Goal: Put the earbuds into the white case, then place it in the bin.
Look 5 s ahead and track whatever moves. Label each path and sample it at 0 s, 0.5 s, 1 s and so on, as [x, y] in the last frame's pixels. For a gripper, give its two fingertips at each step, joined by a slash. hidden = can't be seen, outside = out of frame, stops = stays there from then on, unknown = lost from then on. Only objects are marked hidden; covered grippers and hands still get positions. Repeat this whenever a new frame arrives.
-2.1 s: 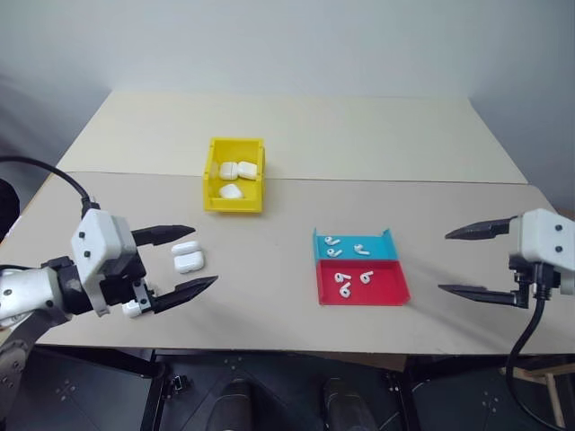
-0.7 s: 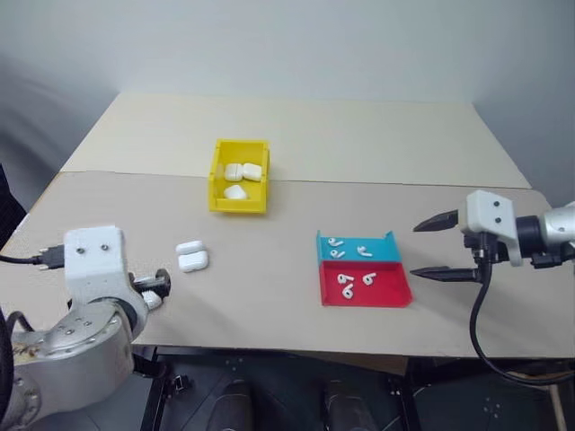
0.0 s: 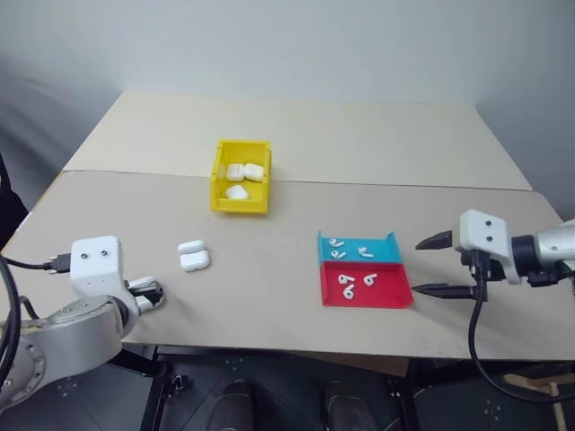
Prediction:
white earbud case: [142, 296] [146, 295] [146, 295] [148, 293] [150, 290] [158, 192] [222, 175] [282, 234] [275, 269] [265, 280] [267, 284]
left gripper: [112, 297]/[159, 295] [123, 301]/[168, 292] [129, 304]/[172, 295] [133, 302]/[171, 293] [137, 299]/[170, 291] [140, 201]/[179, 204] [207, 174]/[246, 195] [277, 223]/[300, 258] [270, 253]/[292, 295] [259, 264]/[281, 305] [262, 267]/[282, 309]
right gripper: [415, 248]/[411, 288] [419, 249]/[413, 289] [420, 250]/[413, 289] [421, 251]/[415, 291] [423, 253]/[417, 292] [425, 246]/[416, 286] [412, 236]/[405, 281] [388, 238]/[385, 286] [361, 260]/[366, 297] [342, 273]/[357, 299] [338, 275]/[355, 297]

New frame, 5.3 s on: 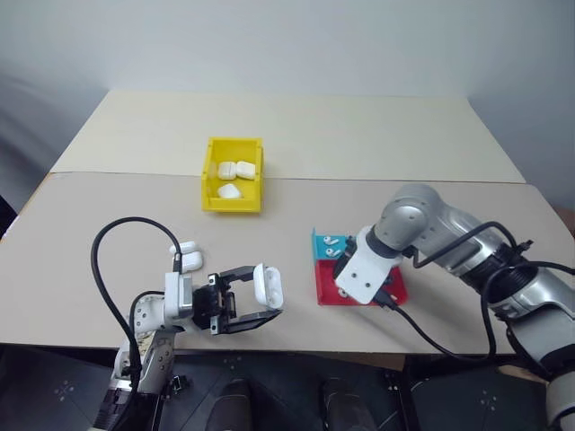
white earbud case: [268, 286] [269, 287] [270, 287] [270, 286] [269, 283] [278, 272] [300, 260] [317, 246] [318, 244] [318, 246] [303, 256]
white earbud: [347, 291] hidden hidden hidden hidden [363, 237] [357, 210] [335, 217] [326, 225] [324, 229] [309, 240]
left gripper: [263, 269]/[283, 311] [265, 270]/[284, 311] [266, 269]/[285, 310] [265, 269]/[284, 309] [264, 267]/[284, 306] [273, 257]/[295, 298] [295, 246]/[319, 288] [310, 233]/[335, 275] [311, 232]/[337, 273] [311, 234]/[336, 275] [297, 243]/[321, 284]
right gripper: [336, 277]/[353, 296] [336, 280]/[352, 297] [338, 283]/[351, 297] [340, 287]/[350, 296] [341, 287]/[349, 296] [353, 248]/[358, 262] [355, 200]/[350, 220] [332, 208]/[326, 227] [323, 216]/[318, 235] [322, 220]/[318, 238] [332, 220]/[330, 237]

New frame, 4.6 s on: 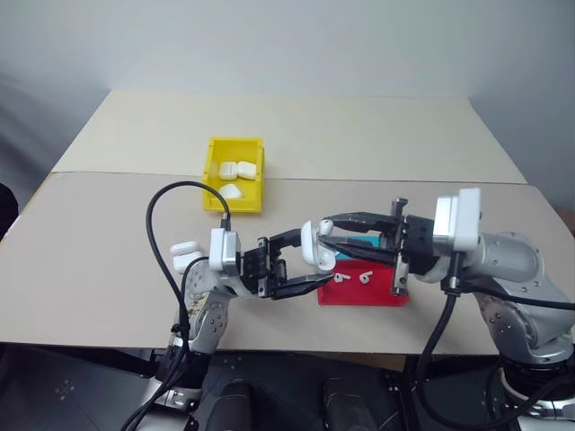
white earbud case: [318, 247] [300, 259] [281, 271] [267, 281] [274, 281] [278, 280] [280, 278] [281, 276] [287, 261] [321, 231] [325, 230]
white earbud: [324, 229] [305, 243] [286, 258] [270, 271] [278, 270] [281, 269] [282, 268] [284, 265] [290, 251] [325, 220] [331, 219]
white earbud: hidden hidden hidden [362, 251] [362, 251] [362, 251] [362, 250] [360, 242] [365, 209] [391, 174] [344, 213]
left gripper: [311, 234]/[336, 276] [294, 245]/[317, 286] [276, 256]/[298, 296] [261, 267]/[281, 304] [269, 266]/[289, 304] [273, 265]/[294, 301] [274, 263]/[296, 299] [275, 261]/[298, 297] [280, 247]/[305, 284] [312, 218]/[339, 261] [317, 216]/[345, 260]
right gripper: [322, 220]/[318, 238] [334, 220]/[333, 237] [347, 221]/[348, 237] [354, 226]/[356, 242] [353, 238]/[355, 252] [354, 239]/[356, 254] [354, 240]/[356, 254] [356, 235]/[357, 246] [362, 201]/[361, 215] [385, 163]/[381, 181] [342, 199]/[335, 218]

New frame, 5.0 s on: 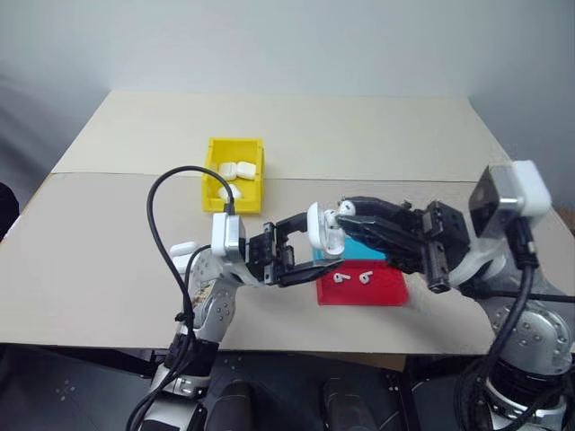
white earbud case: [325, 230] [323, 232] [324, 232] [324, 231] [333, 235] [346, 241] [339, 224] [295, 123] [232, 130] [245, 184] [245, 184]
white earbud: [344, 213] [333, 233] [333, 237] [331, 241] [340, 243] hidden hidden hidden hidden hidden hidden
left gripper: [317, 216]/[345, 260] [314, 219]/[341, 262] [316, 220]/[342, 262] [316, 220]/[341, 261] [326, 222]/[350, 261] [335, 221]/[359, 262] [326, 204]/[351, 241] [279, 116]/[312, 136] [208, 122]/[247, 123] [201, 145]/[252, 144] [224, 181]/[255, 206]
right gripper: [342, 199]/[335, 218] [331, 223]/[325, 242] [330, 226]/[325, 248] [327, 221]/[324, 250] [328, 204]/[327, 209] [298, 229]/[298, 234] [321, 217]/[321, 222] [356, 150]/[356, 154] [356, 170]/[356, 173] [359, 171]/[359, 175] [400, 249]/[400, 252]

